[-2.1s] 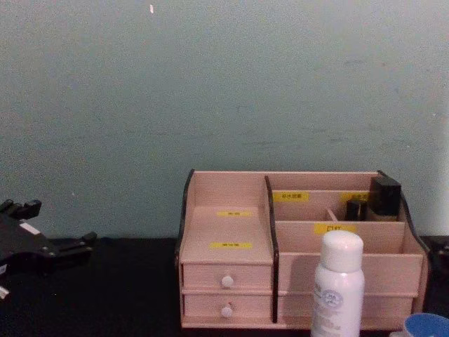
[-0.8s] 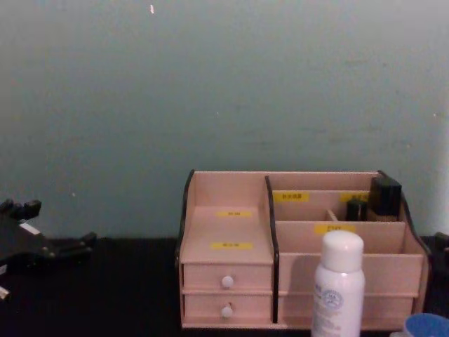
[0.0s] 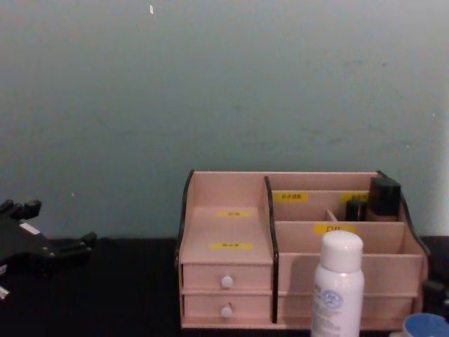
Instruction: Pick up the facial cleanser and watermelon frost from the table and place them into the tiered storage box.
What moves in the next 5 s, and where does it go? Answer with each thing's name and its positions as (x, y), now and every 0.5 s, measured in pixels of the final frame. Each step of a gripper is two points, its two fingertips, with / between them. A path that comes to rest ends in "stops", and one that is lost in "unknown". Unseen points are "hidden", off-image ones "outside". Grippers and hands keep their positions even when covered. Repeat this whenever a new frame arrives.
white spray bottle: (337, 305) (337, 305) (337, 305) (337, 305) (337, 305) (337, 305) (337, 305) (337, 299) (335, 257) (328, 169) (327, 142)
robot's right gripper: (429, 288)/outside (377, 299)/(411, 254) (336, 304)/(368, 263) (312, 310)/(344, 270) (312, 310)/(344, 271) (316, 303)/(339, 275) (318, 300)/(337, 277) (317, 301)/(335, 277) (317, 251)/(333, 231) (312, 149)/(331, 136) (310, 132)/(332, 122)

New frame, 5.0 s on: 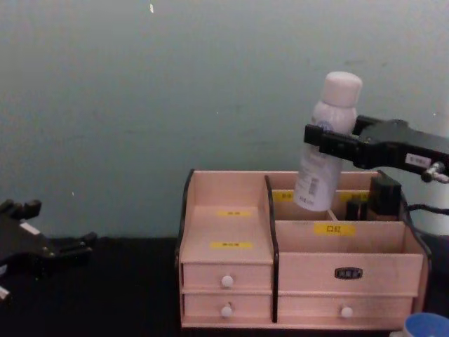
white spray bottle: (327, 142) (321, 154) (316, 165) (313, 178) (313, 186) (313, 190) (313, 195) (312, 199) stops
robot's right gripper: (310, 132)/(332, 122) (308, 139)/(329, 129) (300, 151)/(322, 142) (296, 170)/(317, 161) (296, 181)/(317, 172) (297, 182)/(317, 173) (294, 183)/(321, 171) (290, 183)/(325, 167) (315, 166)/(350, 149) (381, 207)/(415, 182) (414, 281)/(445, 252)

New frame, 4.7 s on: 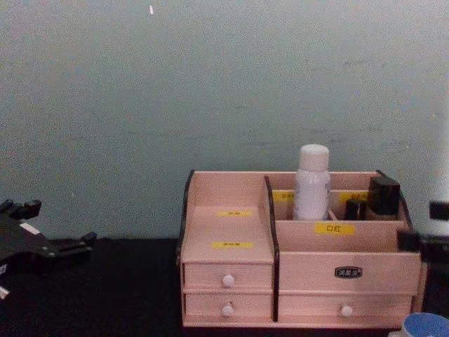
frosted jar with blue lid: (424, 336) (424, 336) (424, 336) (424, 336) (424, 336) (424, 336) (424, 336) (424, 336) (421, 336) (418, 336) (398, 330)
robot's right gripper: (401, 237)/(433, 209) (413, 306)/(444, 276) (410, 328)/(441, 297) outside/(443, 309) outside outside outside outside outside outside/(448, 332) outside/(431, 319)

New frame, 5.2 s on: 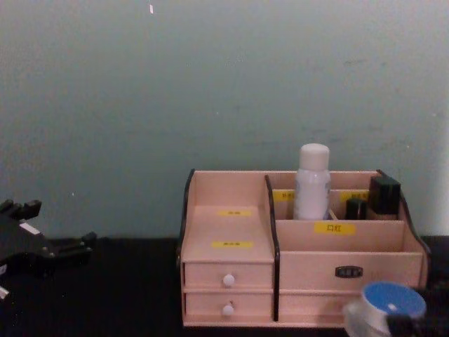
frosted jar with blue lid: (385, 326) (320, 254) (283, 221) (264, 215) (245, 208) (238, 207) (238, 208) (237, 213) stops
robot's right gripper: (396, 325)/(413, 299) (321, 245)/(340, 222) (266, 205)/(287, 186) (234, 199)/(256, 182) (230, 198)/(254, 184) (232, 202)/(255, 190) (231, 201)/(255, 190) (228, 202)/(259, 188) (227, 201)/(262, 184) (258, 185)/(293, 165) (388, 214)/(428, 189)

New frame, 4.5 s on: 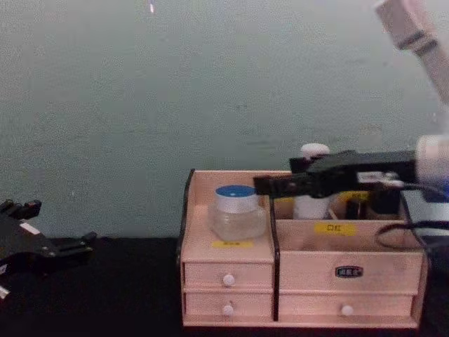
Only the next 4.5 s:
robot's right gripper: (258, 185)/(293, 165) (388, 214)/(428, 189) outside outside outside stops

